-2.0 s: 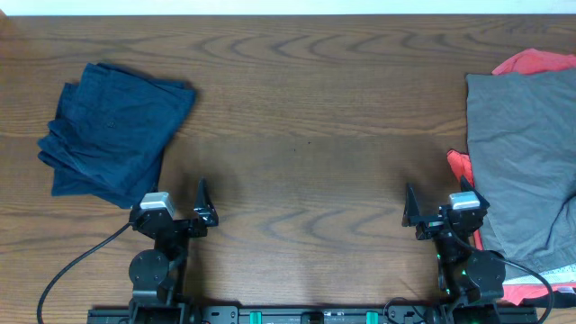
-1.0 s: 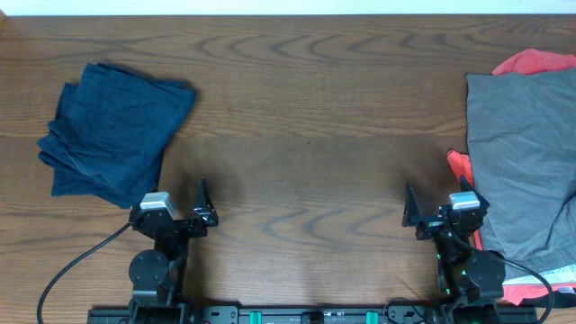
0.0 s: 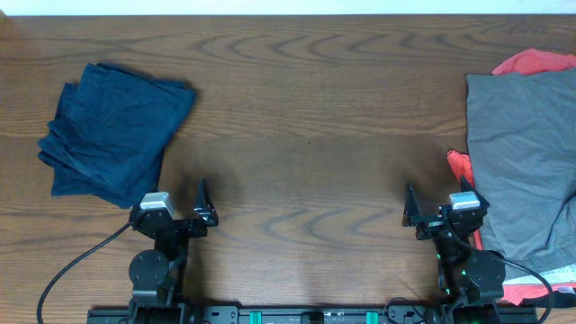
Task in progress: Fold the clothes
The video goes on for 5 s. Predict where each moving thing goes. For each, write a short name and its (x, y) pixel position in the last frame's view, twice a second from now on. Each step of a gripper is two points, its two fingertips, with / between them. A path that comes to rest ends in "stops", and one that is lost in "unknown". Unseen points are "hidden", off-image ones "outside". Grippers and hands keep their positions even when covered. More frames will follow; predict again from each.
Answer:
grey shorts: (527, 171) (527, 171) (527, 171) (527, 171) (527, 171) (527, 171) (527, 171) (520, 168) (500, 162) (445, 159) (401, 151)
red printed T-shirt: (526, 175) (526, 175) (526, 175) (526, 175) (526, 175) (526, 175) (526, 175) (525, 175) (524, 175) (507, 175) (493, 175)
robot's left gripper: (158, 184)/(203, 181) (158, 184)/(203, 181) (158, 184)/(203, 181) (169, 190)/(211, 186) (176, 176)/(220, 171) (182, 181)/(224, 176) stops
robot's right gripper: (408, 184)/(458, 177) (408, 184)/(458, 177) (405, 185)/(453, 177) (418, 189)/(468, 188) (419, 171)/(468, 174) (467, 193)/(510, 209) (485, 199)/(507, 210) (496, 199)/(496, 199) (433, 148)/(433, 148) (337, 149)/(337, 149) (294, 167)/(316, 161)

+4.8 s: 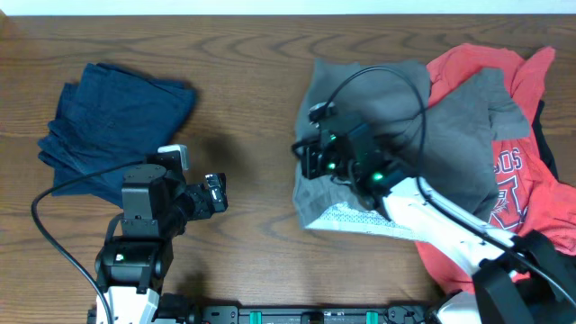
grey shorts: (403, 151) (398, 151) (397, 151) (399, 151) (370, 148) (323, 136) (309, 130) (303, 130) (295, 135) (291, 140) (290, 142)
red printed T-shirt: (493, 175) (493, 175) (493, 175) (493, 175) (484, 175) (469, 176) (468, 176) (468, 176) (468, 176) (481, 169) (499, 169)
robot's left gripper: (182, 181)/(224, 176) (188, 181)/(228, 172) (247, 204)/(281, 190) (304, 214)/(329, 205) (286, 214)/(287, 214) (173, 137)/(208, 123) (245, 204)/(284, 194) (307, 239)/(341, 235) (281, 254)/(282, 254) (233, 247)/(234, 247) (222, 244)/(223, 244)
robot's right gripper: (293, 148)/(297, 148) (388, 159)/(422, 165) (476, 187)/(509, 213) (475, 190)/(508, 216) (474, 192)/(509, 217) (457, 191)/(492, 212) (429, 205)/(438, 208) (404, 211)/(414, 214) (400, 216)/(410, 218) (433, 186)/(444, 191) (516, 203)/(528, 221)

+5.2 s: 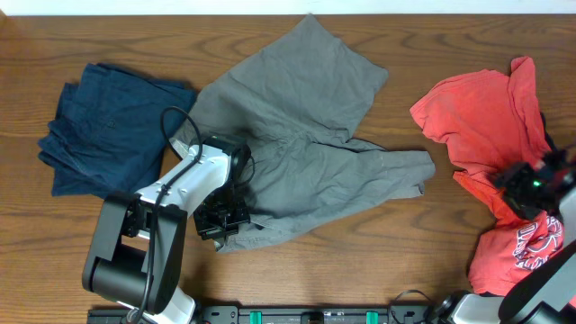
grey shorts: (290, 142) (290, 142) (290, 142) (290, 142) (291, 142) (312, 151) (340, 160) (317, 164) (304, 166) (297, 167) (297, 167)
robot's left gripper: (225, 245)/(226, 245) (227, 241)/(228, 241) (227, 241)/(228, 241) (228, 241)/(229, 241) (227, 242)/(228, 241) (225, 236)/(226, 236) (212, 213)/(213, 213) (200, 216)/(201, 215) (196, 209)/(197, 208) (180, 215)/(187, 208) (177, 231)/(201, 208)
robot's right gripper: (485, 176)/(499, 194) (416, 159)/(436, 171) (414, 173)/(436, 188) (417, 173)/(432, 184) (425, 184)/(425, 184) (483, 172)/(483, 172) (500, 122)/(500, 122) (411, 72)/(411, 72) (356, 69)/(356, 69) (331, 79)/(354, 74) (401, 128)/(425, 133)

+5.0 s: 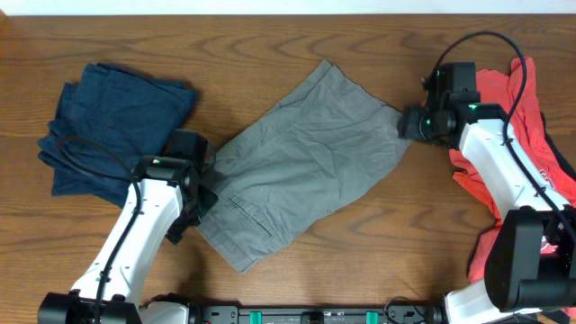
grey shorts: (297, 167) (297, 167) (311, 164) (323, 164) (327, 162) (316, 168) (301, 176) (313, 179) (326, 182) (337, 186) (346, 189)
robot's left gripper: (177, 231)/(201, 208) (192, 240)/(226, 210) (216, 212)/(232, 198) (225, 194)/(244, 181) (239, 189)/(244, 185) (238, 194)/(239, 194) (243, 144)/(244, 143) (265, 141)/(265, 141) (295, 142)/(296, 142) (343, 154)/(344, 154) (368, 166)/(370, 165)
robot's right gripper: (401, 128)/(425, 133) (380, 136)/(403, 139) (406, 166)/(406, 166) (418, 164)/(445, 177) (420, 150)/(423, 151) (360, 158)/(360, 158) (288, 190)/(288, 190) (330, 177)/(336, 175) (377, 197)/(382, 196) stops

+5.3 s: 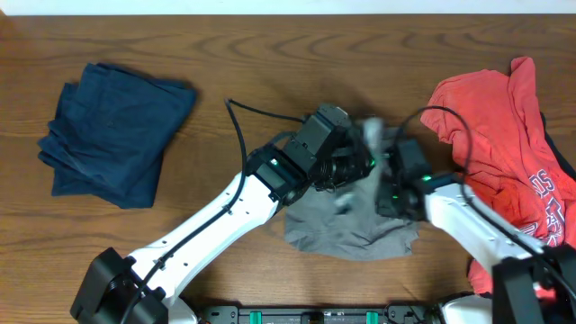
grey shorts: (351, 191) (355, 191) (355, 191) (346, 186) (337, 182) (335, 182) (335, 182) (338, 184) (259, 107) (149, 99) (120, 107)
robot's left gripper: (362, 166)/(375, 162) (297, 104)/(311, 100) (308, 127)/(320, 125) (302, 180)/(312, 179) (278, 214)/(294, 212) (263, 116)/(303, 124) (288, 143)/(320, 153) (318, 159)/(320, 159) (250, 93)/(251, 93) (85, 92)/(87, 91) (56, 133)/(80, 97)
robot's right gripper: (389, 205)/(399, 207) (389, 174)/(398, 175) (364, 239)/(373, 241) (389, 225)/(396, 228) (399, 168)/(411, 170) (396, 194)/(414, 198) (394, 196)/(413, 201) (394, 196)/(413, 201) (394, 198)/(413, 203) stops

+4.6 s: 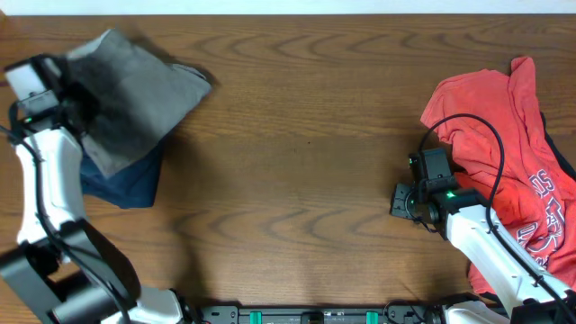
grey shorts: (126, 101) (119, 108) stops
robot's left gripper: (77, 107)/(78, 106) (62, 126)/(85, 91) (182, 119)/(219, 103) (197, 171)/(241, 163) (160, 188)/(211, 186) (153, 197)/(205, 196) stops
robot's right gripper: (395, 201)/(413, 205) (393, 200)/(416, 205) (379, 191)/(408, 198) (397, 186)/(435, 196) (439, 179)/(488, 193) (448, 186)/(497, 202) (447, 187)/(497, 202) (440, 196)/(489, 208) (423, 184)/(472, 184) (411, 183)/(459, 178) (411, 183)/(459, 178)

